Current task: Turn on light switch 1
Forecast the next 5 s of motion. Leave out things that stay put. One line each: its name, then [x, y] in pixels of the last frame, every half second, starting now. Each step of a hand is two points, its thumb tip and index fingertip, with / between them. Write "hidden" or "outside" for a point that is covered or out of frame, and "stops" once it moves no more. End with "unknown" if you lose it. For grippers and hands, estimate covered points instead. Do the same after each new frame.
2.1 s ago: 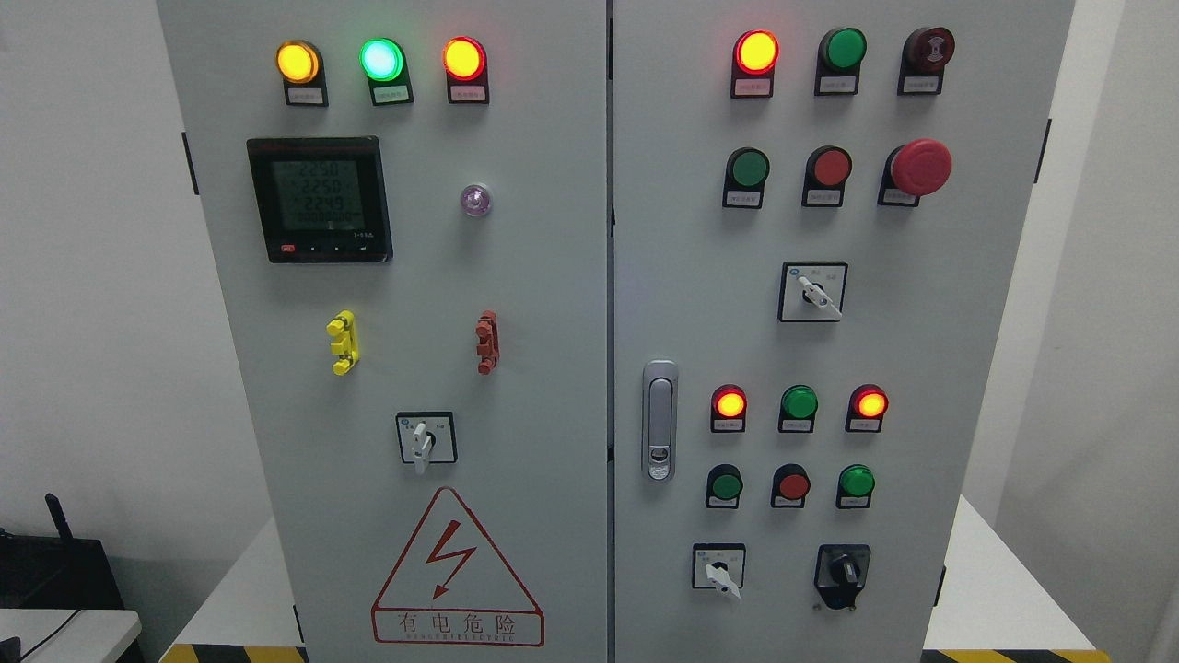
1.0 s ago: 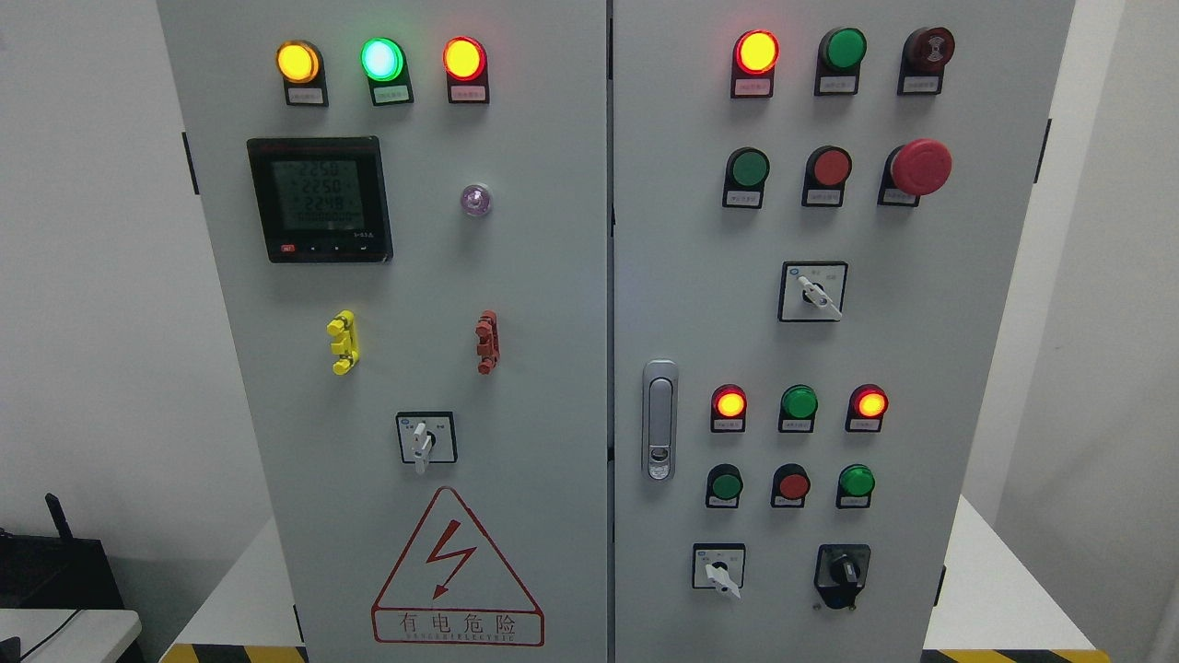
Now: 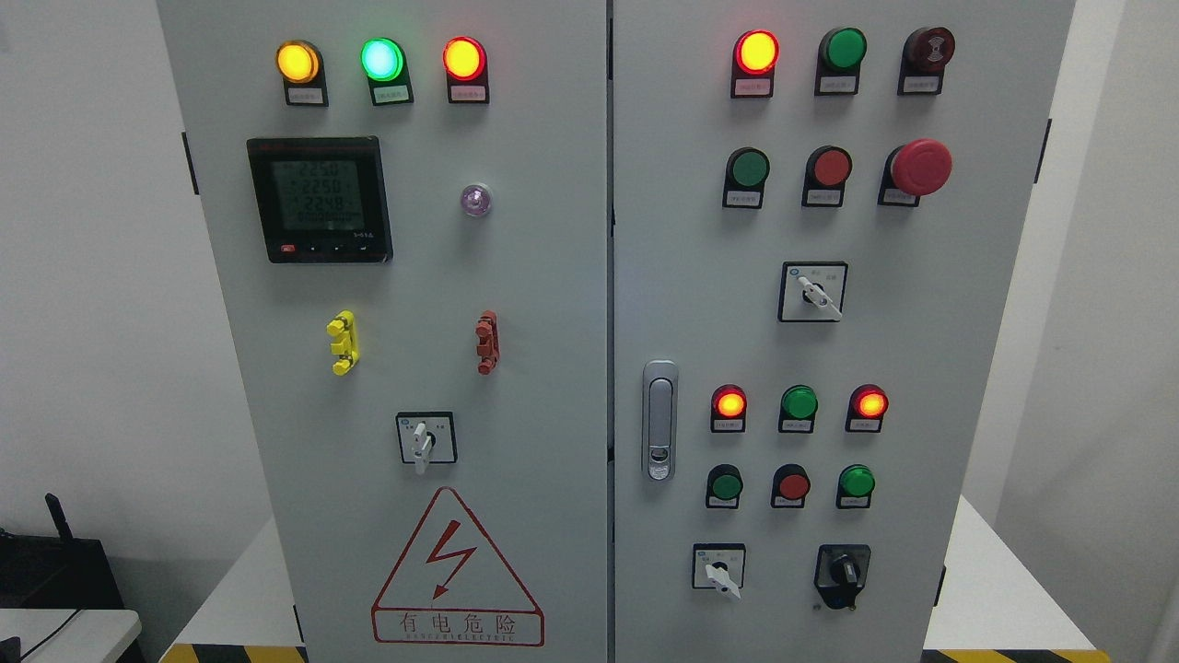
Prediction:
grey five-fingered robot hand: outside outside outside outside outside outside [295, 628]/[309, 611] [323, 603]/[335, 593] [356, 570]/[360, 569] [380, 542]/[372, 549] [399, 514]/[383, 525]

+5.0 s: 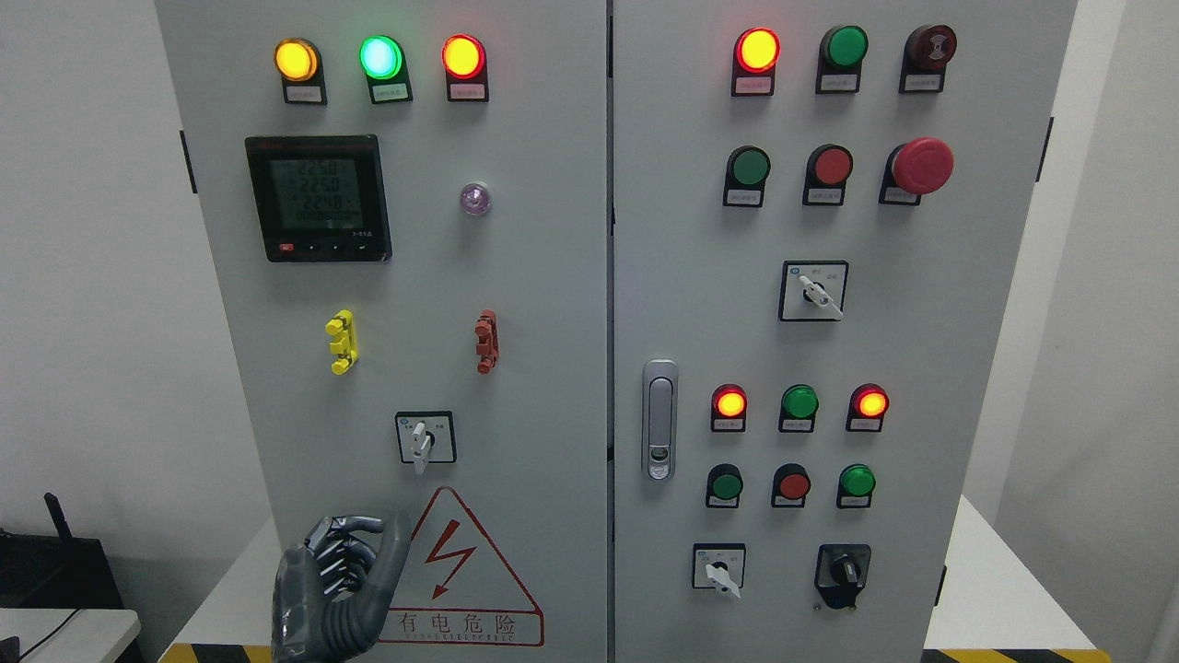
grey five-fingered robot hand: [400, 514]/[383, 525] [409, 483]/[392, 497] [417, 466]/[400, 485] [423, 460]/[400, 477] [426, 453]/[401, 469] [428, 447]/[404, 464] [428, 444]/[406, 460] [429, 441]/[409, 457] stops

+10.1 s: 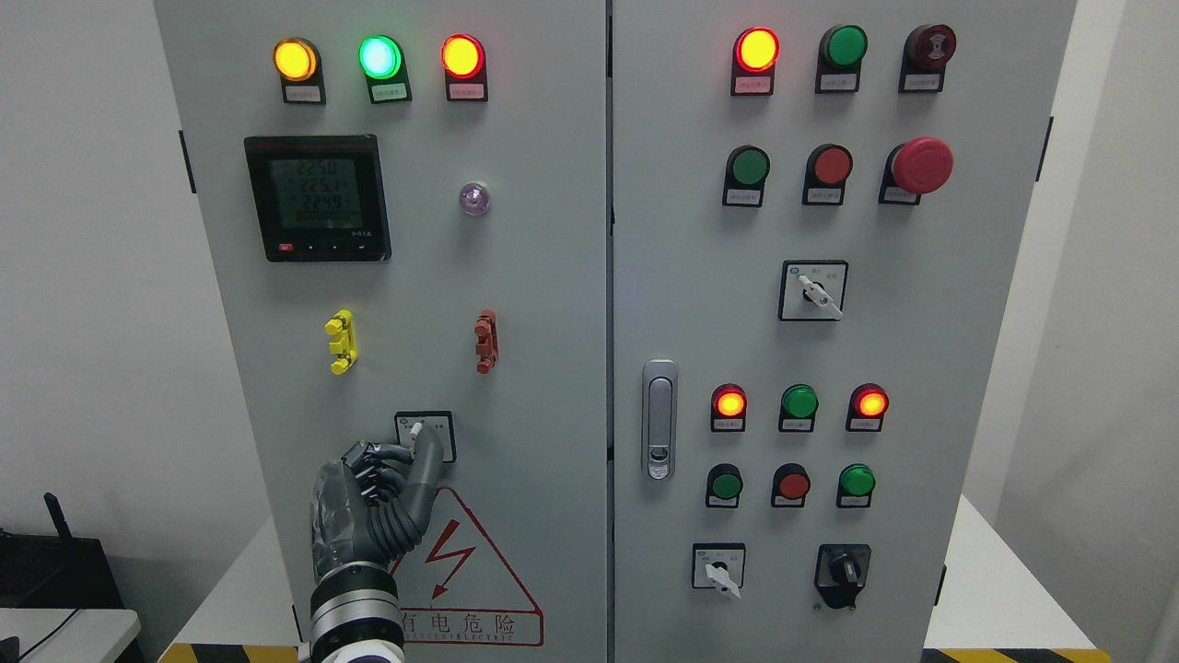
grey five-fingered robot hand: [429, 431]/[413, 455] [422, 427]/[409, 453] [416, 425]/[406, 451] [413, 423]/[403, 449] [412, 422]/[403, 449] [411, 422]/[402, 449] [413, 422]/[403, 449] [416, 424]/[403, 453] [420, 427]/[405, 459] [431, 429]/[411, 466] [439, 501]/[418, 525]

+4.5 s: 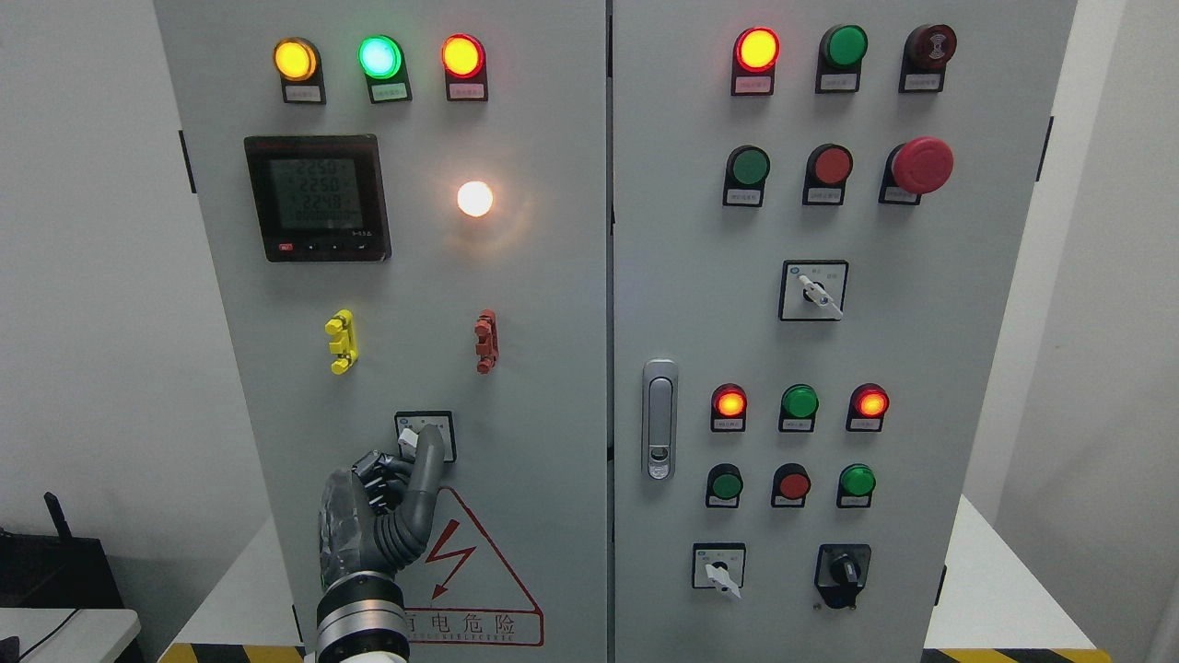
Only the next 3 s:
grey five-fingered robot hand: [431, 429]/[411, 466] [439, 503]/[418, 526] [444, 547]/[422, 562] outside outside outside outside

